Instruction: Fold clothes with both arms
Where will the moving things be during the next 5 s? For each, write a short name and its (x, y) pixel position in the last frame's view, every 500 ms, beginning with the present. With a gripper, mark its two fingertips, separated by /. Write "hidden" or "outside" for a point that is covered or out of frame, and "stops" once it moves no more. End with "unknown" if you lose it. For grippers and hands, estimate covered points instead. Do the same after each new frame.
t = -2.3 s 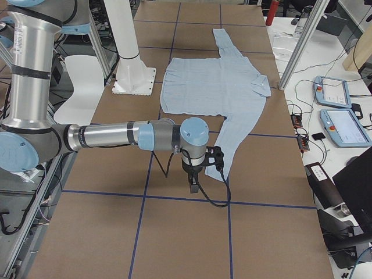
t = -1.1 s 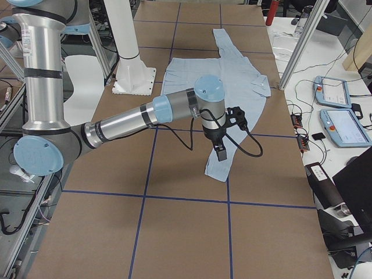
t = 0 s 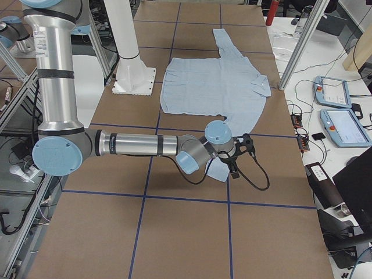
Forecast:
light blue long-sleeved shirt: (219, 93) (219, 93) (219, 93) (219, 93) (219, 93) (219, 93) (219, 92) (218, 91) (218, 89) (218, 87) (217, 86)
robot's right gripper: (230, 156)/(236, 174) (227, 162)/(231, 179) (224, 168)/(227, 181) (223, 172)/(225, 183) (224, 173)/(226, 184) (224, 175)/(226, 182) (226, 175)/(226, 175) (236, 153)/(236, 153) (246, 115)/(246, 115) (243, 79)/(243, 79) (241, 60)/(241, 60)

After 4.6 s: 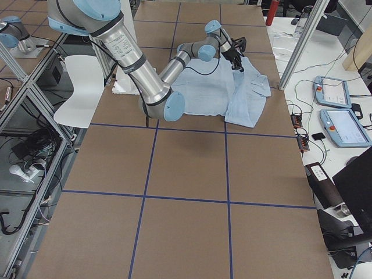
robot's left gripper: outside outside outside outside outside outside outside outside (224, 4)/(220, 9) (220, 12)/(218, 16) (217, 19)/(216, 22)
robot's right gripper: (243, 72)/(243, 72) (239, 59)/(239, 60) (229, 60)/(229, 60) (227, 55)/(227, 55) (232, 51)/(232, 51) (238, 37)/(236, 46) (246, 41)/(244, 51) (256, 51)/(257, 61) (261, 75)/(268, 88) (254, 110)/(263, 125) (249, 115)/(258, 131)

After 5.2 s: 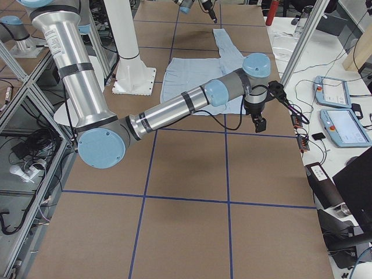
robot's left gripper: (216, 22)/(216, 24) (215, 26)/(215, 28) (215, 28)/(215, 30) (214, 29)/(214, 31) (214, 30)/(213, 32) (213, 31)/(213, 32) (213, 31)/(213, 31) (222, 27)/(222, 28) (235, 31)/(235, 31) (236, 39)/(236, 39) (231, 48)/(231, 48)

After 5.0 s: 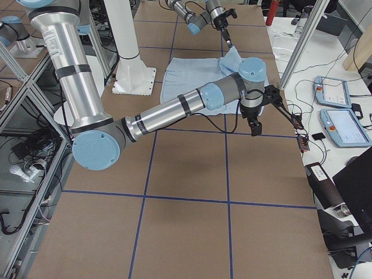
robot's left gripper: (231, 49)/(231, 49) (231, 61)/(231, 61) (223, 77)/(223, 77) (216, 88)/(214, 89) (216, 78)/(212, 82) (210, 58)/(205, 62) (200, 43)/(195, 46) (187, 46)/(185, 50) (177, 53)/(176, 58) (176, 58)/(175, 60) (176, 58)/(175, 60)
robot's right gripper: (245, 118)/(254, 135) (245, 118)/(254, 135) (245, 118)/(254, 135) (245, 118)/(254, 134) (242, 112)/(249, 128) (221, 99)/(223, 113) (198, 101)/(197, 115) (186, 102)/(184, 115) (182, 102)/(180, 114) stops

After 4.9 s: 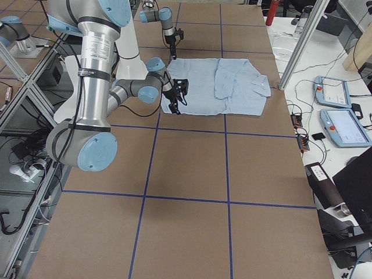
robot's right gripper: (181, 102)/(179, 114) (181, 102)/(179, 114) (181, 102)/(179, 114) (182, 99)/(179, 111) (179, 100)/(176, 110) (177, 102)/(174, 109) (175, 104)/(172, 111) (173, 108)/(171, 114) (172, 109)/(170, 114) stops

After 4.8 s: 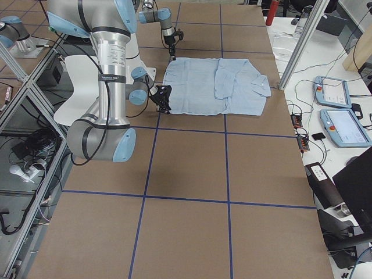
light blue long-sleeved shirt: (214, 87) (212, 85) (210, 82) (207, 82) (205, 83) (209, 84) (214, 86) (217, 87) stops
robot's left gripper: (175, 61)/(175, 61) (175, 61)/(175, 61) (173, 52)/(173, 52) (163, 29)/(163, 29) (179, 36)/(179, 36) (207, 30)/(207, 30) (226, 44)/(226, 44) (233, 54)/(233, 54) (232, 54)/(232, 54) (232, 54)/(232, 55) (229, 51)/(227, 56)
robot's right gripper: (170, 110)/(169, 114) (169, 111)/(169, 111) (164, 97)/(164, 97) (156, 81)/(156, 81) (170, 76)/(170, 76) (197, 70)/(197, 70) (222, 81)/(222, 81) (233, 98)/(233, 98) (236, 106)/(236, 106) (238, 104)/(237, 104) (240, 95)/(239, 103)

